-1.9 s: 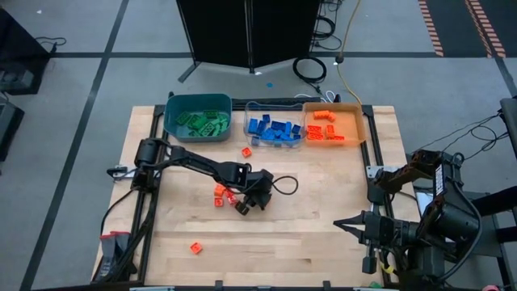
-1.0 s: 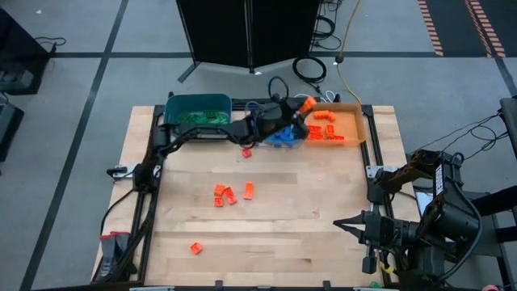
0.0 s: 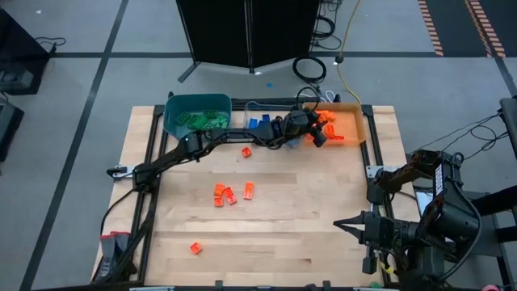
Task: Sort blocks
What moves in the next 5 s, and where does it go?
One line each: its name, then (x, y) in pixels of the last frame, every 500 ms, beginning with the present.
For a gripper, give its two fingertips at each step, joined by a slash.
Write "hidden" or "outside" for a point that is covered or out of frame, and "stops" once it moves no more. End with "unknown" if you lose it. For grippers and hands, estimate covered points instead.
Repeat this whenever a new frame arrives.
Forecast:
long orange brick: (249, 191) (249, 191) (249, 191) (248, 191) (250, 192) (252, 193) (252, 193) hidden hidden (313, 101) (320, 107)
robot's left gripper: (323, 115)/(327, 120) (326, 111)/(334, 124) (308, 142)/(306, 160) (251, 167)/(260, 179) (239, 181)/(251, 190) (249, 183)/(261, 191) (248, 186)/(260, 193) (253, 191)/(259, 194) (297, 150)/(302, 153) (310, 102)/(315, 104) (323, 105)/(328, 107)

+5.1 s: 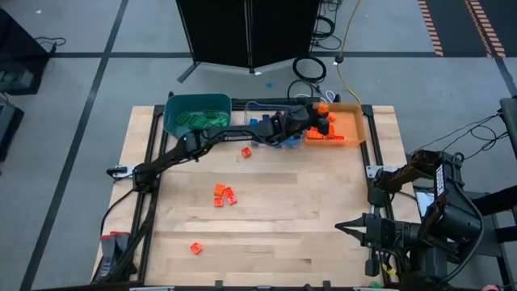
long orange brick: (322, 108) (317, 115) hidden hidden (310, 116) stops
robot's left gripper: (322, 108)/(328, 111) (318, 115)/(324, 118) (315, 113)/(325, 118) (332, 120)/(338, 134) (266, 191)/(257, 206) (242, 196)/(231, 207) (235, 190)/(225, 200) (237, 187)/(226, 197) (238, 191)/(228, 201) (234, 193)/(225, 202) (235, 192)/(232, 197)

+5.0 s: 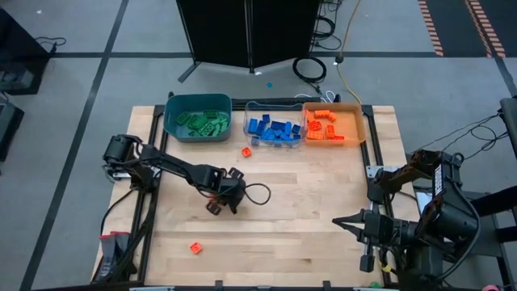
long orange brick: hidden (277, 169) (304, 120) (319, 112) (323, 111) (320, 115) (319, 116) hidden (322, 120) stops
robot's left gripper: (235, 192)/(232, 197) (279, 166)/(280, 174) (303, 116)/(308, 122) (327, 107)/(332, 111) (323, 107)/(328, 108) (319, 113)/(324, 114) (318, 112)/(325, 113) (327, 111)/(335, 113) (312, 139)/(313, 153) (243, 178)/(242, 192) (210, 189)/(218, 198)

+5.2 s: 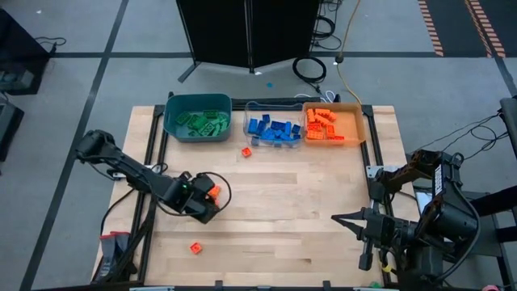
small orange brick: (213, 203) (213, 203) (213, 203) hidden hidden hidden hidden (301, 111) (316, 110) (314, 111) hidden
robot's left gripper: (206, 188)/(214, 197) (212, 197)/(215, 208) (212, 194)/(216, 209) (212, 196)/(215, 211) (214, 202)/(215, 209) (227, 205)/(229, 211) (272, 147)/(276, 151) (305, 106)/(310, 110) (318, 107)/(323, 111) (314, 111)/(319, 113) (314, 107)/(321, 110)

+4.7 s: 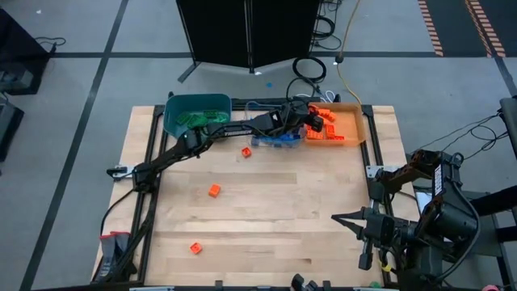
small orange brick: (313, 109) hidden (324, 130) stops
robot's left gripper: (312, 108)/(318, 111) (316, 106)/(323, 110) (323, 125)/(325, 133) (247, 196)/(242, 206) (215, 195)/(220, 202) (211, 189)/(218, 194) (208, 183)/(217, 189) (209, 181)/(219, 188) (212, 186)/(221, 193) (213, 191)/(218, 195) (229, 188)/(234, 192)

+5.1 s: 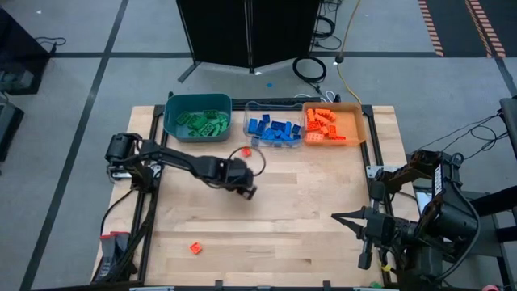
small orange brick: hidden (272, 131) (303, 117) (313, 111) (314, 113) (316, 118) (317, 123) stops
robot's left gripper: (238, 184)/(243, 187) (271, 133)/(276, 135) (302, 117)/(307, 119) (323, 111)/(328, 112) (321, 113)/(326, 116) (318, 110)/(328, 115) (308, 115)/(313, 130) (258, 172)/(253, 184) (244, 164)/(241, 174) (244, 148)/(249, 157) (245, 149)/(250, 157)

